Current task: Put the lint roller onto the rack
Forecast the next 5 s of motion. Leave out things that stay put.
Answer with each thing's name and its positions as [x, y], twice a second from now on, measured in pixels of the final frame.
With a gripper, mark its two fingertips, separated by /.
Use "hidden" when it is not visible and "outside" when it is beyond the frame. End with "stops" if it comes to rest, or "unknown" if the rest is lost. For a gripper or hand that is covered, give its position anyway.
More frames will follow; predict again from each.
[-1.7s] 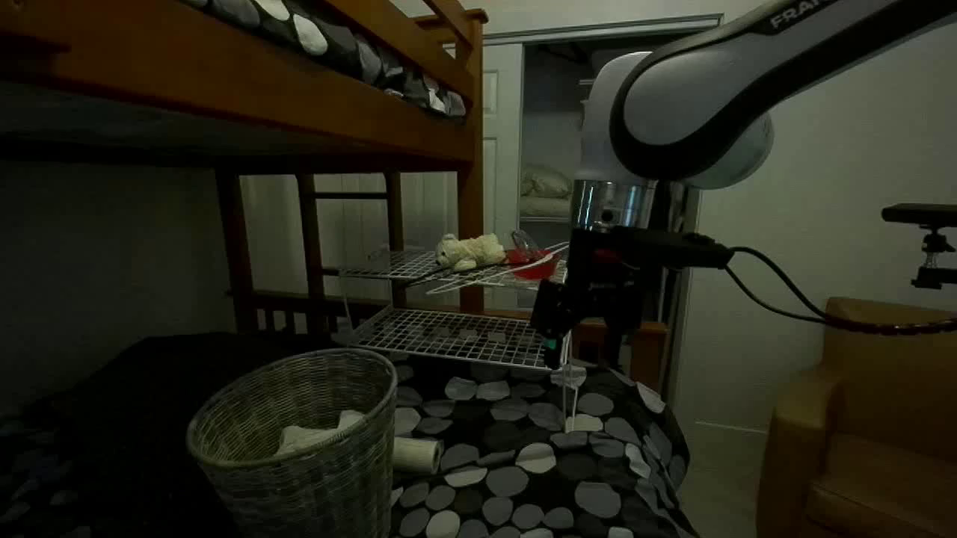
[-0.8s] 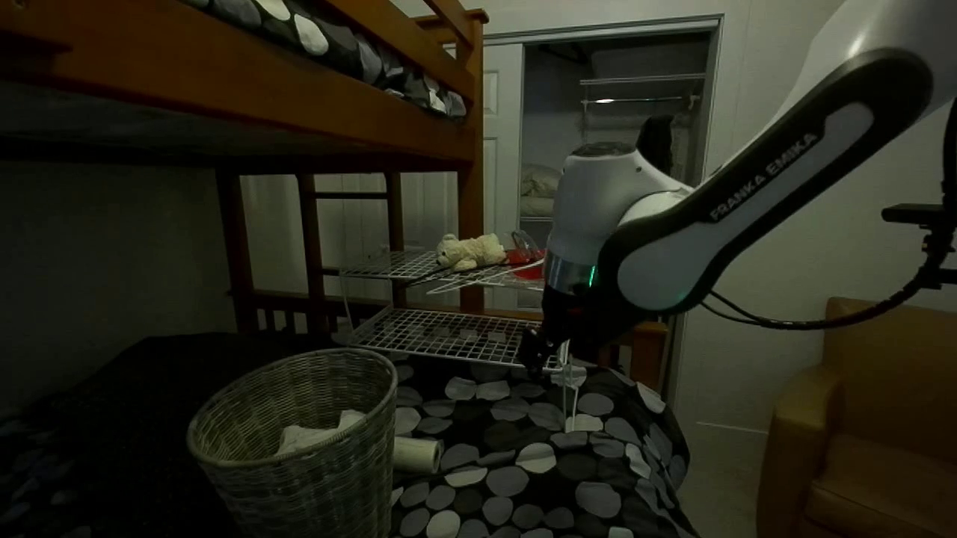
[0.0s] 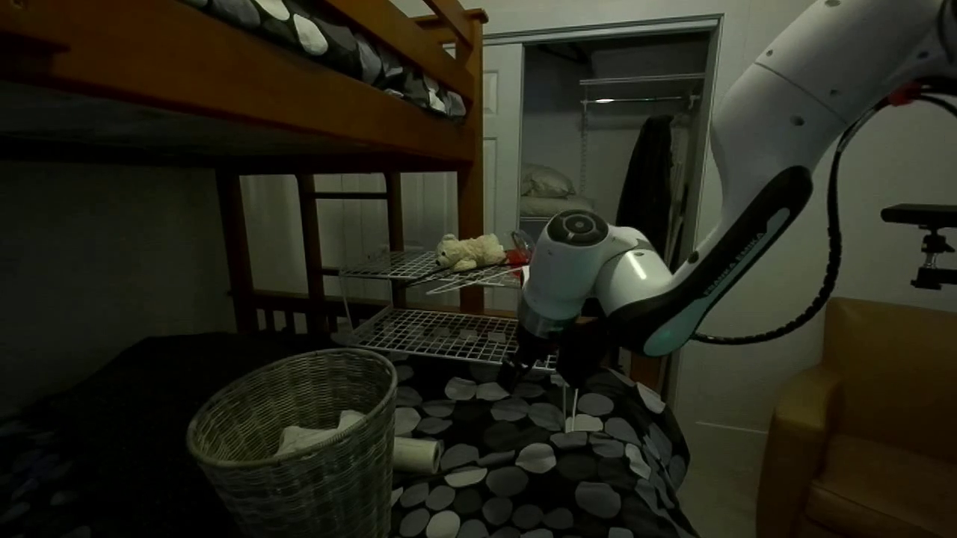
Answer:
white lint roller: [402, 453] [402, 453] [402, 453] [402, 453] [402, 453] [402, 453] [402, 448] [403, 429] [412, 378] [443, 342] [473, 334]
gripper: [537, 358]/[509, 388] [527, 414]/[494, 442] [481, 399]/[449, 424] [436, 408]/[411, 436] [431, 414]/[409, 447] [437, 433]/[417, 468] [432, 442]/[410, 474] [427, 442]/[410, 462] [441, 387]/[420, 400] [479, 365]/[452, 373] [500, 362]/[470, 368]

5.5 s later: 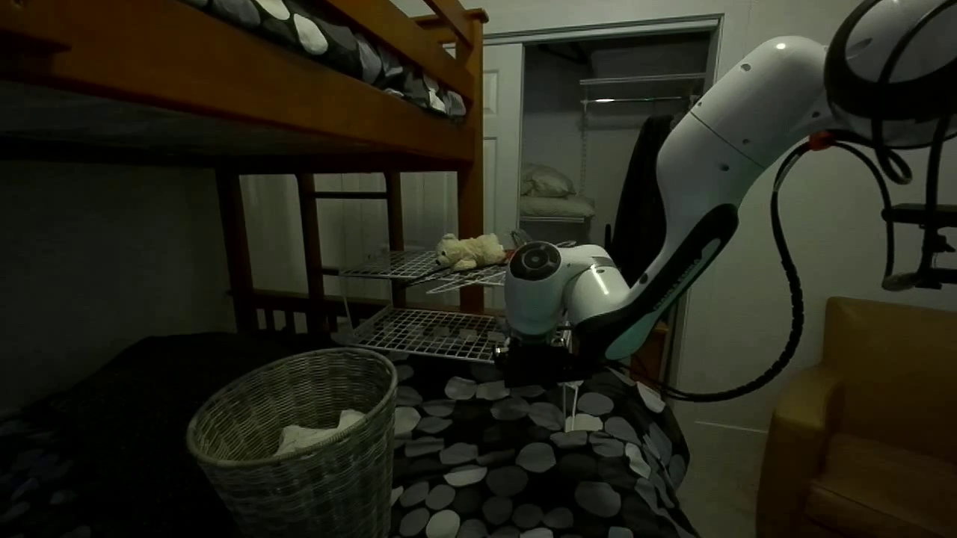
gripper: [541, 370]/[512, 373] [548, 365]/[520, 365] [521, 353]/[495, 345] [520, 346]/[495, 337] [515, 353]/[492, 342] [510, 352]/[488, 340] [510, 351]/[480, 336] [509, 348]/[478, 334] [512, 336]/[479, 326] [515, 328]/[478, 324] [487, 329]/[446, 328]

